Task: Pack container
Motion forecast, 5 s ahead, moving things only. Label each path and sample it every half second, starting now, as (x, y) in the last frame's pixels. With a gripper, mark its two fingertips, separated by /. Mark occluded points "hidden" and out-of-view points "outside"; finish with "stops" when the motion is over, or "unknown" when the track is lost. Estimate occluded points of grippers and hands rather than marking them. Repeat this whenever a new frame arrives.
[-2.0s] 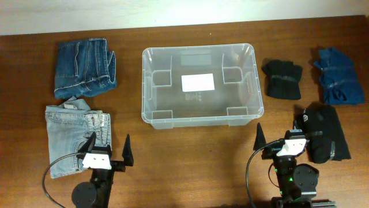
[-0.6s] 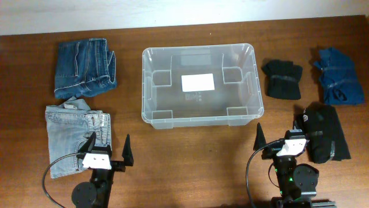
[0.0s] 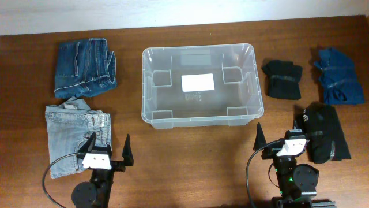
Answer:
robot's left gripper: (96, 133)/(127, 135) (94, 133)/(126, 135) (88, 133)/(121, 133) (83, 120)/(119, 122) (89, 78)/(122, 81) (103, 70)/(131, 72) (84, 60)/(113, 59) (42, 57)/(69, 49) (36, 61)/(54, 46) (31, 65)/(48, 49) (44, 72)/(61, 58)

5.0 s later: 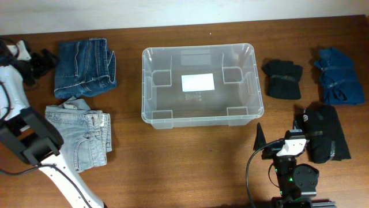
dark blue folded jeans: (85, 68) (85, 68) (93, 66) (104, 58) (103, 42) (108, 26) (126, 21) (115, 27) (140, 34) (168, 47) (188, 59)
robot's left gripper: (44, 72)/(61, 58) (60, 68)/(78, 57) (72, 64)/(81, 59) (92, 58)/(93, 57) (90, 33)/(91, 32) outside outside (109, 1)/(111, 1) (139, 7)/(142, 7) (173, 27)/(177, 28) (184, 39)/(187, 38)

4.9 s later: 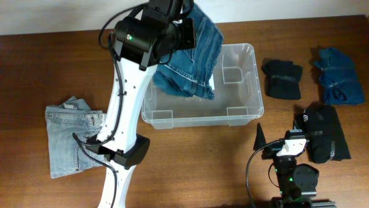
dark blue folded jeans: (187, 56) (193, 71) (194, 81) (188, 82) (188, 82) (198, 80) (191, 83) (182, 82) stops
robot's left gripper: (185, 35)/(189, 34) (189, 53)/(192, 51) (189, 56)/(192, 55) (178, 61)/(181, 59) (190, 53)/(193, 52) (195, 58)/(198, 57) (178, 61)/(193, 56) (167, 48)/(185, 51) (168, 61)/(178, 64) (167, 82)/(177, 85) (160, 83)/(172, 87)

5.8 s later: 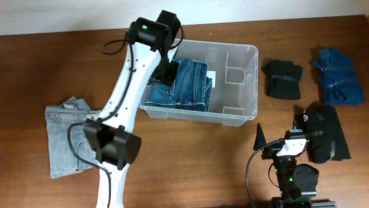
dark blue folded jeans: (179, 84) (179, 86) (179, 87) (178, 95) (178, 98) stops
clear plastic bin: (199, 81) (199, 82) (199, 83) (198, 88) stops
robot's left gripper: (156, 81)/(170, 84) (148, 97)/(161, 100) (158, 104)/(171, 108) (148, 117)/(161, 120) (128, 92)/(142, 93) (24, 110)/(43, 97) (18, 140)/(38, 116) (37, 141)/(56, 120) (43, 143)/(63, 124) (49, 140)/(68, 125) (65, 133)/(72, 126)

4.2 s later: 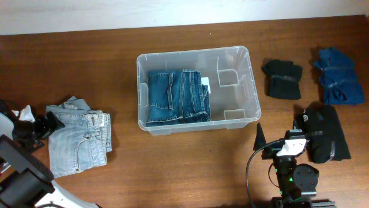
light blue folded jeans: (77, 138) (78, 137) (87, 133) (97, 117) (112, 86) (129, 53) (175, 59) (196, 66) (196, 75) (195, 85) (190, 90)
robot's left gripper: (46, 143)/(65, 126) (50, 140)/(69, 125) (75, 130)/(75, 130) (80, 108)/(81, 107) (92, 59)/(94, 59) (132, 40)/(134, 39) (181, 42)/(183, 41) (194, 49)/(196, 48) (212, 58)/(213, 56) (191, 72)/(193, 70) (156, 80)/(158, 79)

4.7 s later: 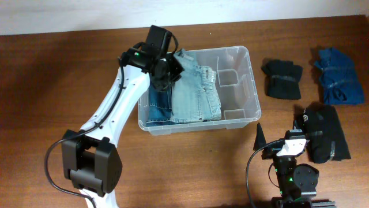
light blue folded jeans: (195, 89) (186, 90) (178, 92) (175, 93) stops
robot's left gripper: (178, 77)/(179, 76) (139, 80)/(160, 73) (148, 71)/(148, 71) (155, 70)/(155, 70) (151, 74)/(153, 74) (107, 62)/(137, 61) (94, 65)/(125, 60) (94, 63)/(125, 58) (94, 64)/(125, 59) (86, 65)/(118, 61) (74, 66)/(107, 61)
robot's right gripper: (259, 124)/(289, 122) (259, 124)/(289, 122) (259, 124)/(289, 122) (259, 124)/(289, 122) (259, 124)/(289, 122) (259, 124)/(289, 122) (258, 124)/(286, 123) (262, 80)/(293, 83) (313, 54)/(339, 68) (353, 74)/(368, 93) (347, 77)/(359, 96)

